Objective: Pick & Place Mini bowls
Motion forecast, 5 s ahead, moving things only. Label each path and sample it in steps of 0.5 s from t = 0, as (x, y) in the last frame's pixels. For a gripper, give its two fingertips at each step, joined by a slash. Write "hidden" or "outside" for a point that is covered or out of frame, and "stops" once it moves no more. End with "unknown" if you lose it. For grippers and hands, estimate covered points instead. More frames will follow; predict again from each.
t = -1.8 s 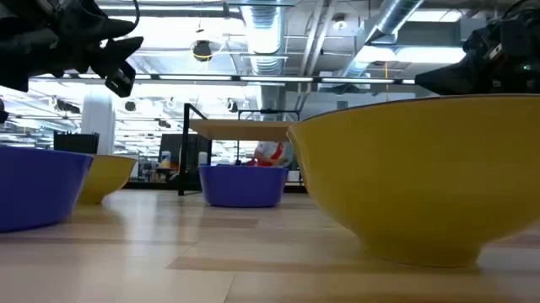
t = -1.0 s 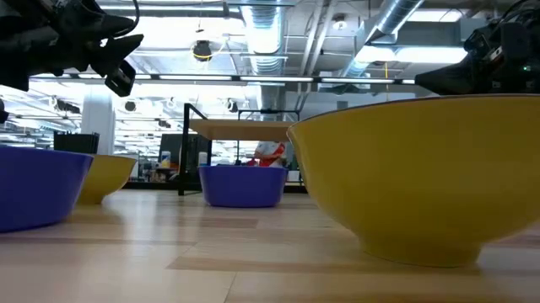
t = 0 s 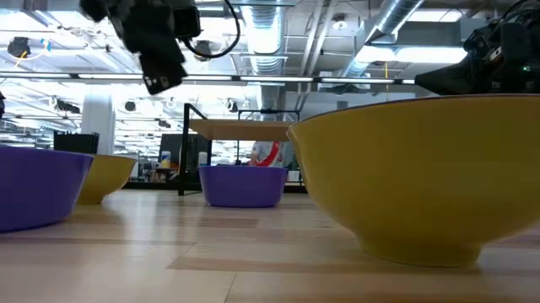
robot's left gripper: (180, 75)/(177, 62) (109, 83)/(111, 70) (129, 71)/(130, 56) (83, 94)/(85, 81) outside (17, 122)/outside (45, 126)/(23, 121) (28, 148)/(4, 145) (42, 153)/(18, 152) (54, 164)/(33, 164) (59, 166)/(39, 167)

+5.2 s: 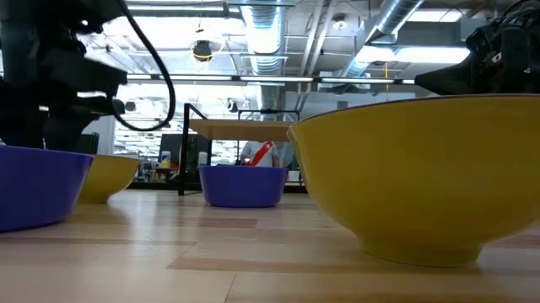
small yellow bowl: (92, 178) (94, 172) (117, 146) (170, 89) (221, 36) (249, 22) (253, 53) (250, 86) (244, 94) (238, 103) (236, 105)
robot's left gripper: (58, 175)/(38, 177) (53, 179)/(50, 179) (69, 159)/(68, 159) (151, 96)/(150, 96) (220, 40)/(219, 40) (247, 32)/(246, 33) (249, 65)/(249, 65) (235, 94)/(234, 95) (228, 100)/(227, 100) (224, 108)/(224, 108) (225, 108)/(223, 109)

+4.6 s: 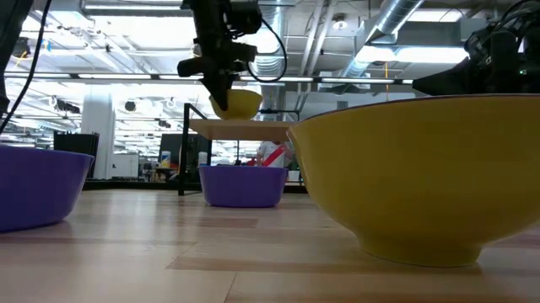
robot's left gripper: (224, 108)/(224, 109) (226, 108)/(223, 109) (228, 106)/(222, 108) (229, 97)/(221, 100) (231, 66)/(228, 65) (257, 54)/(257, 49) (275, 39)/(276, 30) (286, 49)/(288, 37) (263, 55)/(264, 43) (245, 96)/(246, 86) (237, 89)/(236, 77)
robot's right gripper: (412, 86)/(412, 86) (412, 86)/(412, 86) (412, 86)/(412, 86) (412, 86)/(412, 86) (412, 84)/(412, 84) (412, 68)/(412, 68) (417, 45)/(417, 45) (418, 42)/(418, 42) (415, 33)/(415, 33) (388, 51)/(388, 51) (359, 81)/(359, 81)

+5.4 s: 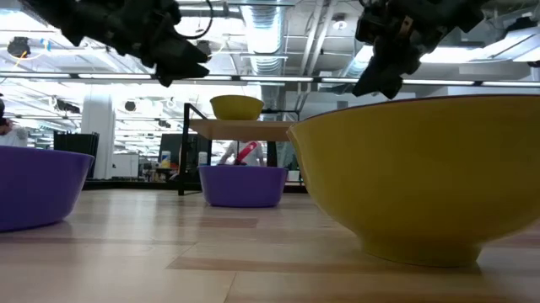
robot's left gripper: (208, 72)/(205, 59) (192, 65)/(186, 49) (175, 60)/(165, 43) (164, 62)/(152, 44) (158, 58)/(145, 38) (157, 61)/(144, 41) (157, 61)/(144, 41) (157, 61)/(144, 42) (157, 61)/(144, 42) stops
robot's right gripper: (354, 93)/(354, 93) (374, 118)/(374, 118) (384, 121)/(385, 124) (401, 113)/(392, 124) (398, 139)/(386, 146) (396, 157)/(384, 161) (394, 157)/(382, 161) (401, 155)/(387, 161) (399, 172)/(386, 175) (389, 186)/(384, 187) (362, 161)/(361, 162)

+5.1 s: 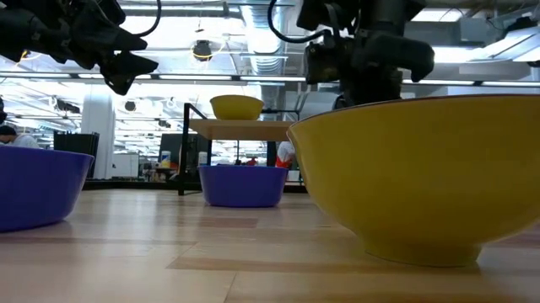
small yellow bowl: hidden (322, 106) (280, 29) (260, 24) (245, 55) (241, 79) (240, 88) (240, 88) (240, 88) (237, 97) (238, 99)
robot's right gripper: (357, 156)/(357, 156) (326, 99)/(326, 99) (278, 25)/(278, 25) (257, 25)/(257, 25) (241, 60)/(241, 60) (238, 82)/(238, 82) (241, 93)/(241, 93) (240, 93)/(240, 93) (240, 93)/(239, 93) (236, 102)/(236, 102) (237, 102)/(236, 101)

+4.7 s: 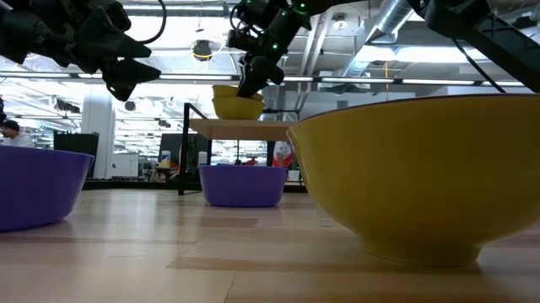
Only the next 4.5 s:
robot's right gripper: (236, 102)/(235, 102) (238, 101)/(236, 100) (239, 99)/(237, 96) (240, 93)/(237, 90) (240, 89)/(237, 85) (242, 70)/(241, 67) (247, 81)/(246, 79) (248, 88)/(248, 86) (247, 90)/(246, 88) (229, 64)/(228, 61)

